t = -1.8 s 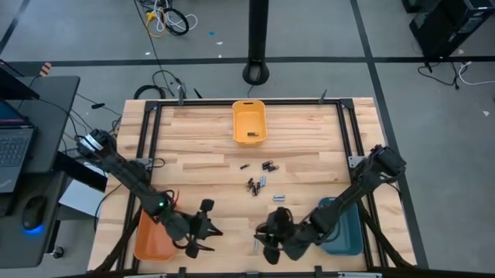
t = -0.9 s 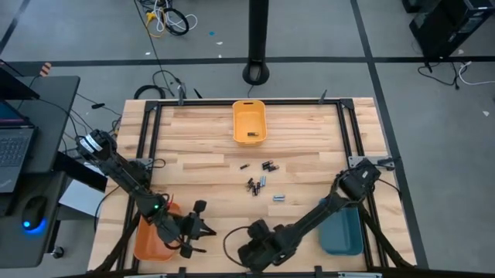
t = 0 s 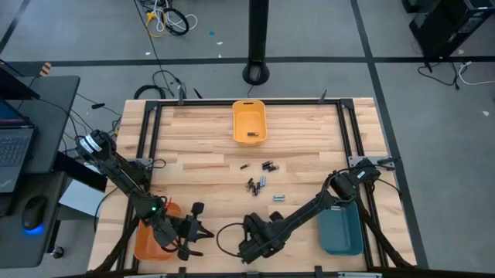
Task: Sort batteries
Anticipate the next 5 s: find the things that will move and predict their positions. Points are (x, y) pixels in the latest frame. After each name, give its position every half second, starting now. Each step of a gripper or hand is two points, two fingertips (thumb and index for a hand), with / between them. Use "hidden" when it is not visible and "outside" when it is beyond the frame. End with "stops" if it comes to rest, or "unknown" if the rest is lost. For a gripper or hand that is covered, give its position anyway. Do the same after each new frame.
robot's right gripper: (258, 233)/(260, 232) (259, 229)/(260, 228) (262, 233)/(265, 229) (262, 229)/(265, 222) (262, 227)/(264, 223) (262, 226)/(263, 225) (260, 226)/(260, 224) (269, 227)/(272, 221) (270, 227)/(271, 226) stops

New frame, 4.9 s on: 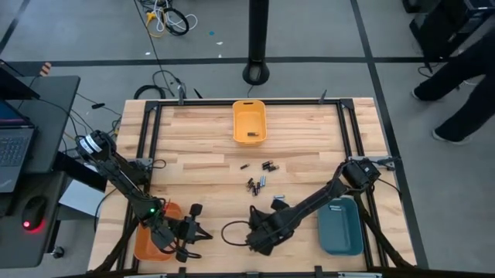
robot's left gripper: (212, 238)/(212, 238) (212, 238)/(212, 238) (212, 237)/(212, 238) (213, 237)/(212, 237) (218, 223)/(218, 224) (224, 218)/(224, 218) (235, 207)/(235, 207) (238, 202)/(238, 203) (239, 200)/(239, 201) (242, 195)/(242, 195) (242, 193)/(242, 193)
robot's right gripper: (268, 227)/(268, 226) (301, 222)/(301, 221) (334, 221)/(334, 220) (332, 221)/(333, 219) (335, 228)/(337, 221) (305, 221)/(306, 214) (280, 197)/(281, 191) (285, 196)/(285, 191) (284, 197)/(284, 192) stops

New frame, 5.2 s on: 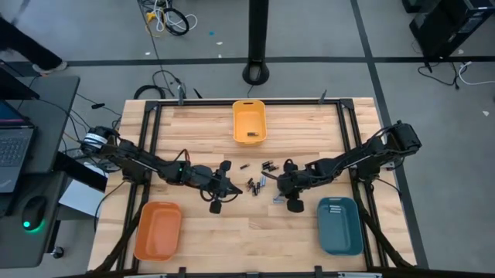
light blue battery: (279, 196) (280, 196) (278, 196) (277, 196) (280, 194) (286, 192) (315, 199) hidden hidden hidden hidden
hand on the left: outside outside outside outside outside outside outside outside outside (163, 9)/(158, 20) (205, 8)/(199, 29)
robot's right gripper: (280, 196)/(279, 191) (282, 197)/(281, 191) (279, 196)/(278, 191) (279, 197)/(278, 194) (280, 196)/(280, 194) (288, 195)/(287, 193) (320, 207)/(320, 205) (338, 223)/(338, 221) (336, 220)/(336, 218) (336, 220)/(336, 218) (338, 225)/(338, 218)

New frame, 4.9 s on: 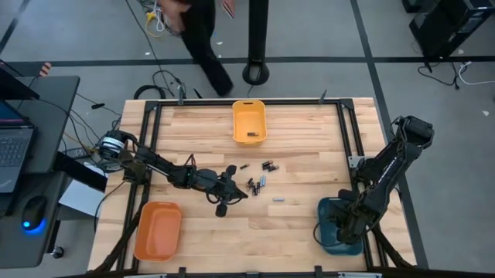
hand on the left: (189, 7)/(183, 29) (267, 11)/(265, 28) (241, 41)/(228, 65) (311, 45)/(308, 68) (266, 62)/(260, 75) (272, 53)/(270, 74) (317, 55)/(319, 74) (339, 62)/(338, 79) (323, 53)/(317, 70) (292, 44)/(285, 50) (284, 59)/(280, 66)
hand on the right: (226, 6)/(232, 15) (271, 32)/(282, 43) (315, 43)/(322, 51) (361, 68)/(370, 78) (339, 64)/(344, 72) (327, 69)/(334, 78) (348, 79)/(356, 88) (387, 92)/(393, 100) (386, 97)/(390, 104) (375, 84)/(379, 93) (361, 71)/(367, 84)
robot's left gripper: (248, 197)/(248, 197) (248, 197)/(248, 197) (248, 197)/(248, 197) (248, 197)/(248, 197) (248, 197)/(248, 197) (248, 196)/(248, 197) (247, 195)/(247, 195) (246, 191)/(246, 191) (246, 189)/(246, 192) (242, 184)/(243, 191) (242, 184)/(243, 191)
robot's right gripper: (337, 223)/(337, 217) (338, 225)/(338, 225) (332, 223)/(332, 222) (321, 212)/(321, 212) (306, 206)/(306, 206) (288, 192)/(288, 191) (282, 188)/(282, 188) (280, 185)/(280, 183) (278, 184)/(279, 181) stops

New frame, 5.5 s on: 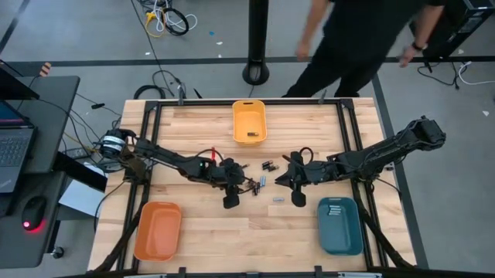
hand on the left: (307, 56)/(302, 62) (375, 85)/(370, 94) (417, 154)/(410, 162) (436, 206)/(429, 215) (416, 230)/(409, 236) (422, 263)/(414, 269) outside outside outside outside outside
hand on the right: (400, 59)/(402, 66) (435, 61)/(439, 66) outside outside outside outside outside outside outside outside outside
robot's left gripper: (242, 184)/(243, 190) (242, 187)/(243, 192) (241, 188)/(241, 194) (241, 186)/(242, 192) (240, 186)/(241, 192) (240, 187)/(241, 193) (243, 179)/(245, 187) (247, 183)/(248, 191) (246, 182)/(248, 188) (246, 178)/(248, 184) (247, 178)/(247, 179)
robot's right gripper: (276, 183)/(276, 181) (276, 185)/(276, 183) (278, 184)/(278, 181) (274, 191)/(274, 189) (274, 197)/(273, 194) (273, 194)/(273, 191) stops

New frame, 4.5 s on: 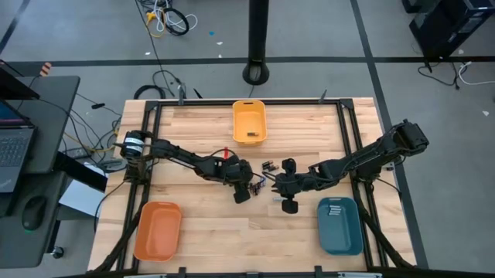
hand on the left: outside outside outside outside outside outside outside outside outside (159, 253)/(174, 248) (200, 249)/(228, 250)
robot's left gripper: (246, 178)/(248, 184) (247, 178)/(247, 179) (247, 171)/(247, 171) (244, 166)/(246, 170) (241, 155)/(245, 163) (242, 160)/(244, 167) (244, 166)/(246, 172) (247, 170)/(247, 170) (242, 166)/(243, 171) (237, 167)/(239, 173) (237, 172)/(238, 174)

